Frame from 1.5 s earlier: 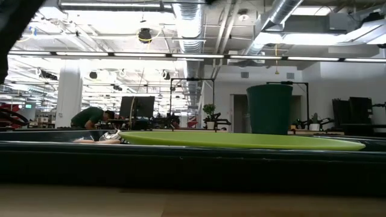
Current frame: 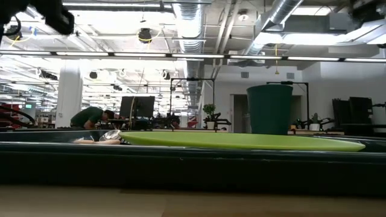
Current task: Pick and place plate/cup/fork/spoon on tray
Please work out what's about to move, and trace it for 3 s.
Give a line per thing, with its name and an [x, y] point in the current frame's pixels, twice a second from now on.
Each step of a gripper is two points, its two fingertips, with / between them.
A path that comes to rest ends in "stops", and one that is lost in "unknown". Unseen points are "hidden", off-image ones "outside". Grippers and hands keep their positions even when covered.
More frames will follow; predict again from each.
robot's left gripper: outside outside outside [53, 55]/[11, 40] [53, 58]/[11, 44] stops

